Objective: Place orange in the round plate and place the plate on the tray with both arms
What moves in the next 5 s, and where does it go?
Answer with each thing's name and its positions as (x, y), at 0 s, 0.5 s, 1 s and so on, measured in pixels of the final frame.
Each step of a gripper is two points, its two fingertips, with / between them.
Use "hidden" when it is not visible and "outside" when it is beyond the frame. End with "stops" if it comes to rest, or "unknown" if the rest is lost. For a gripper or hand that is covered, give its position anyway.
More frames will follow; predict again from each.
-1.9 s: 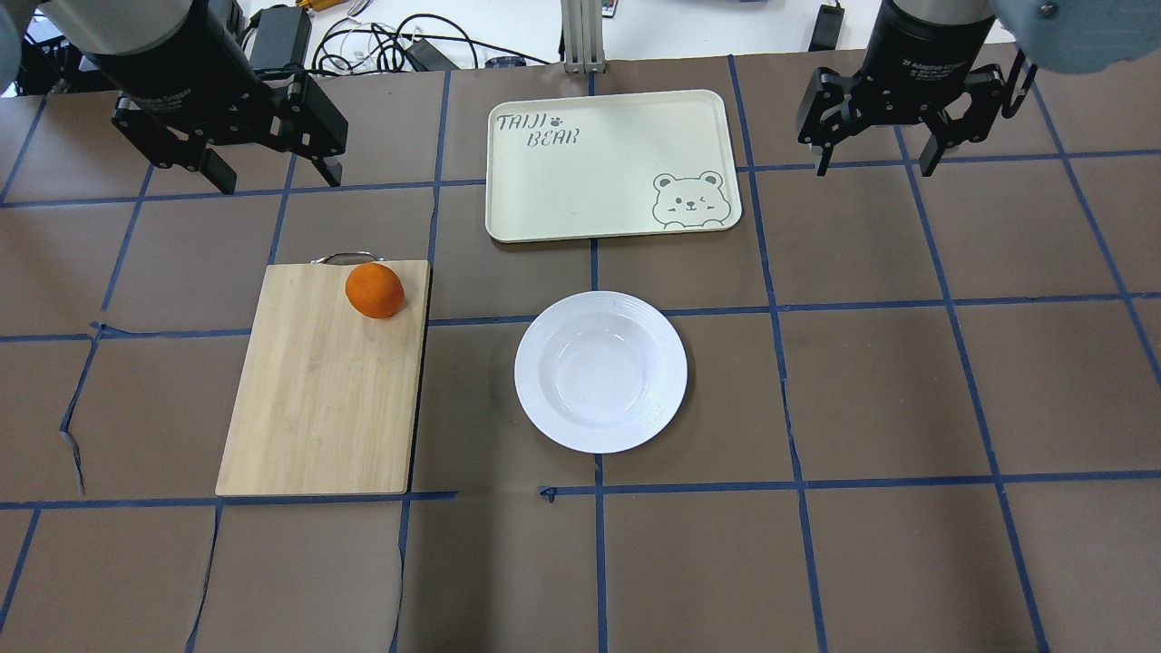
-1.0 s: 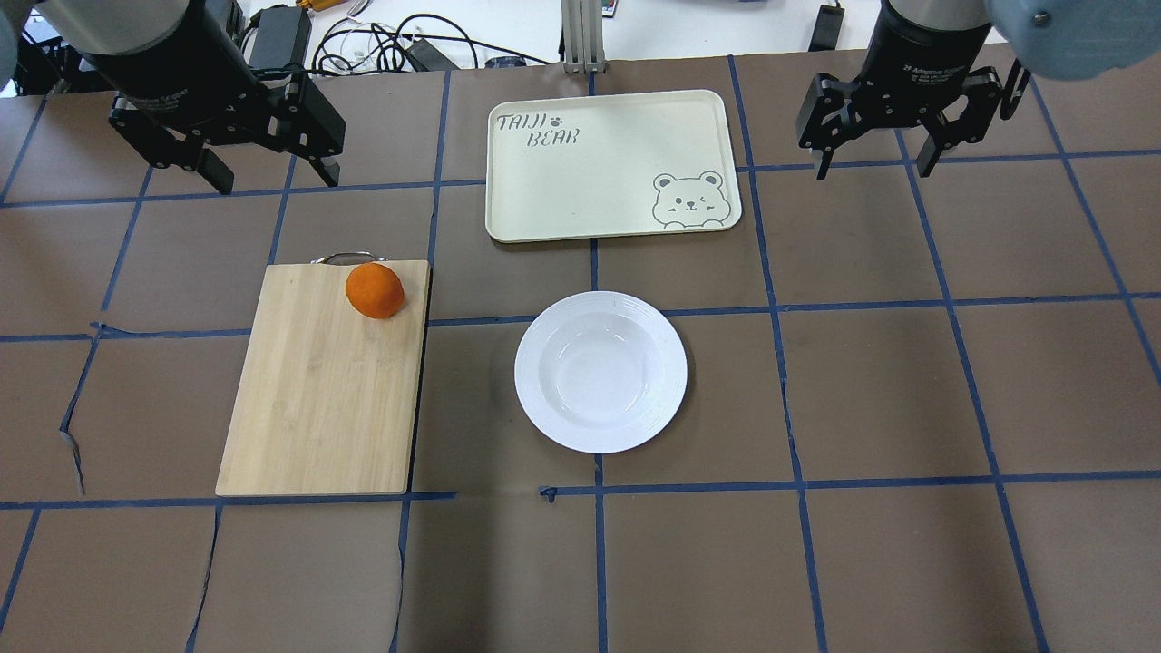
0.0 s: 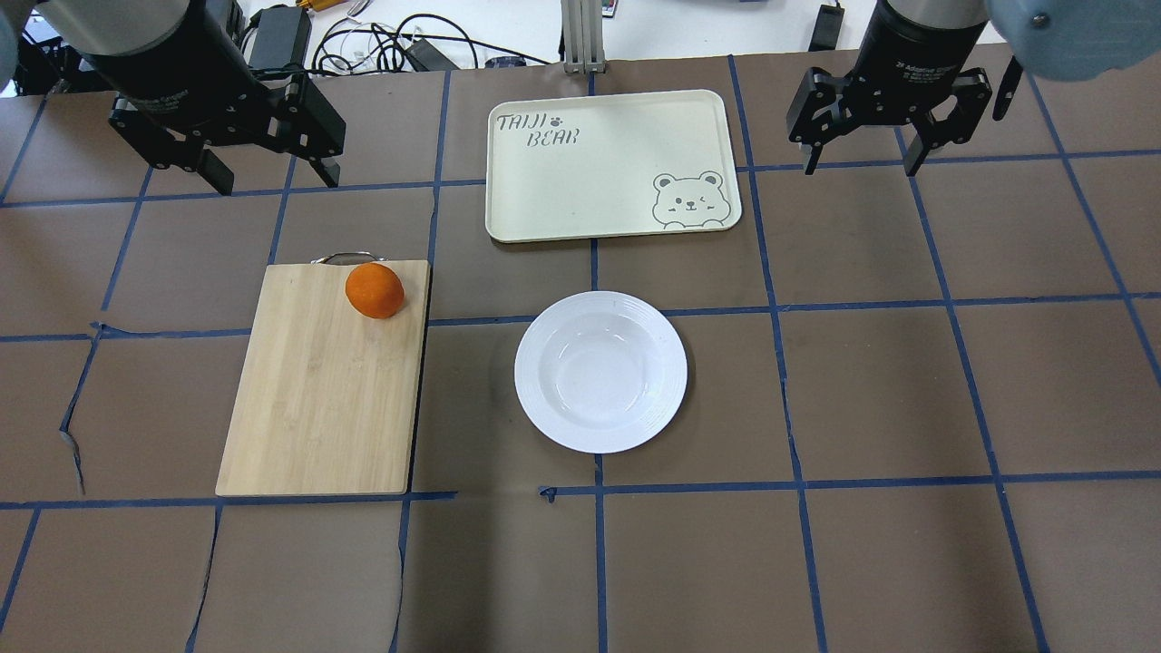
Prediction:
orange: (374, 290) (374, 290) (374, 290) (374, 290) (374, 290) (378, 290) (458, 288) (520, 322) (579, 355) stops
robot's left gripper: (231, 190)/(329, 183) (248, 194)/(341, 189) (319, 219)/(394, 215) (344, 259)/(410, 259) (350, 286)/(412, 287) (360, 288)/(409, 289) (431, 289)/(482, 286) (542, 342)/(595, 346) (552, 351)/(609, 356) (507, 288)/(578, 287) (450, 191)/(540, 187)
robot's right gripper: (811, 168)/(903, 170) (815, 170)/(908, 171) (817, 169)/(910, 170) (816, 167)/(908, 170) (816, 167)/(908, 169) (819, 166)/(911, 168) (850, 163)/(943, 169) (867, 165)/(960, 173) (867, 169)/(959, 177) (865, 173)/(956, 182) (826, 207)/(907, 220)

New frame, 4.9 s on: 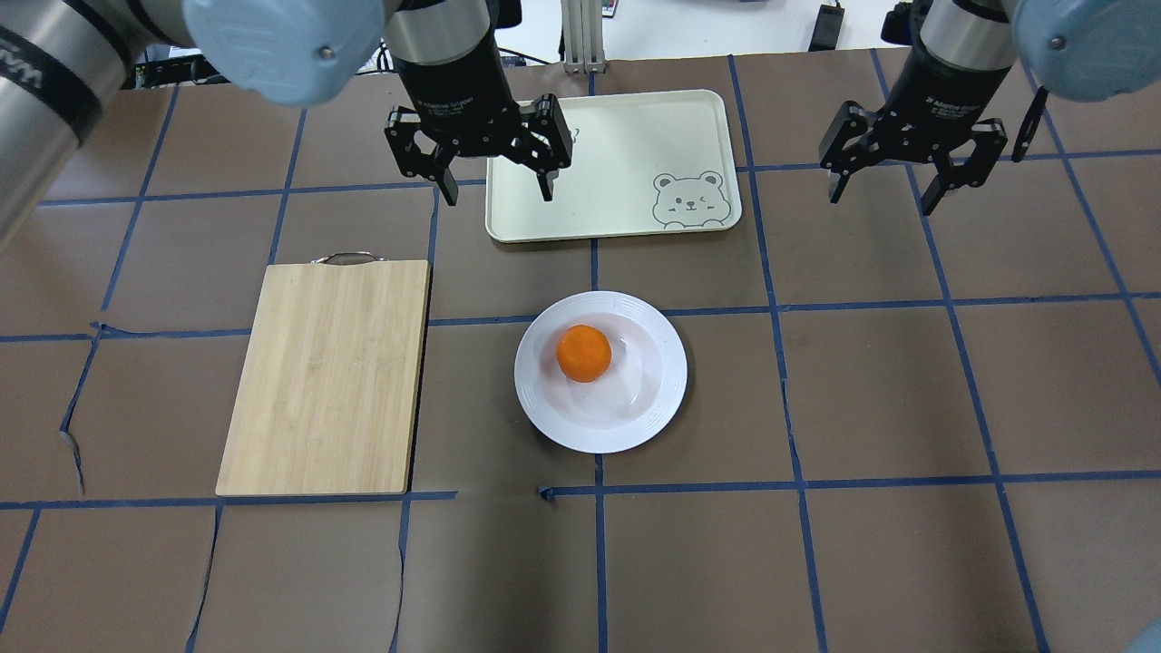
orange: (582, 352) (582, 352) (582, 352) (582, 352) (582, 352) (582, 352) (582, 352) (577, 344) (572, 332) (574, 255) (576, 177)
white round plate: (600, 372) (600, 372) (600, 372) (600, 372) (600, 372) (600, 372) (600, 372) (596, 365) (591, 354) (592, 275) (593, 196)
robot's left gripper: (454, 199)/(542, 194) (389, 200)/(486, 205) (328, 168)/(421, 169) (270, 181)/(366, 177) (257, 193)/(354, 191) stops
robot's right gripper: (833, 201)/(917, 213) (760, 252)/(826, 267) (707, 295)/(762, 310) (662, 309)/(709, 325) (639, 339)/(684, 352) (638, 347)/(676, 357) (640, 351)/(666, 358) (633, 356)/(656, 361) (641, 344)/(645, 345) (644, 271)/(648, 271) (643, 184)/(648, 186)

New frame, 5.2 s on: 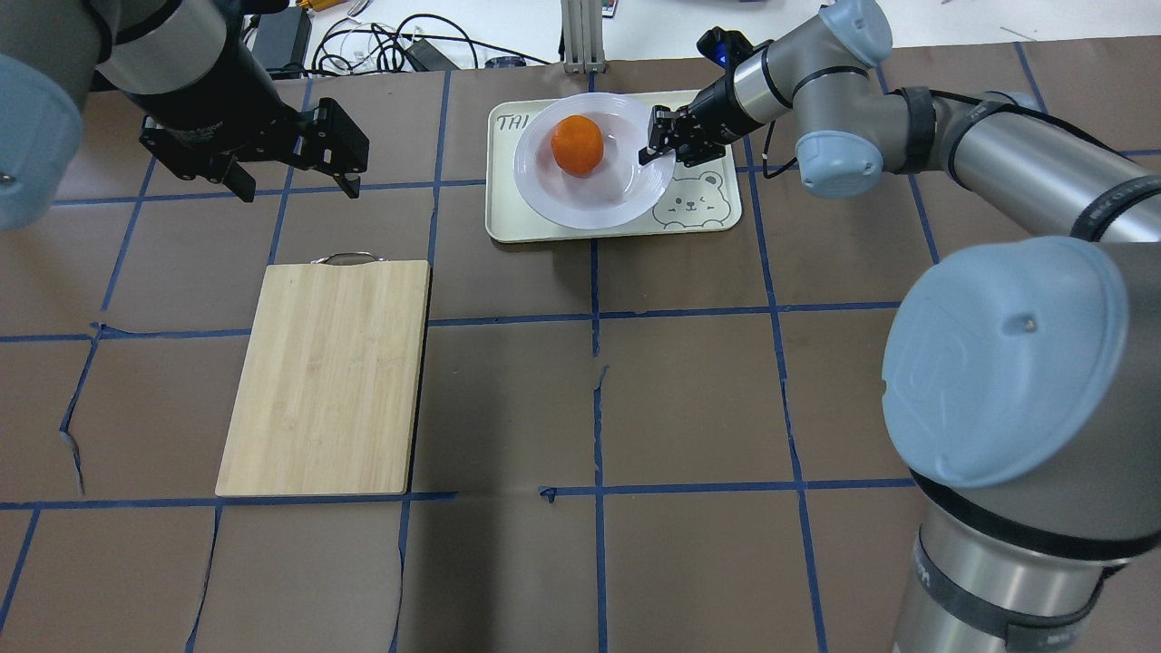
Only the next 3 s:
robot's right gripper: (642, 159)/(646, 161) (640, 160)/(644, 161) (639, 167)/(648, 171) (651, 130)/(691, 144) (710, 115)/(774, 128) (774, 135)/(857, 140) (787, 146)/(876, 150)

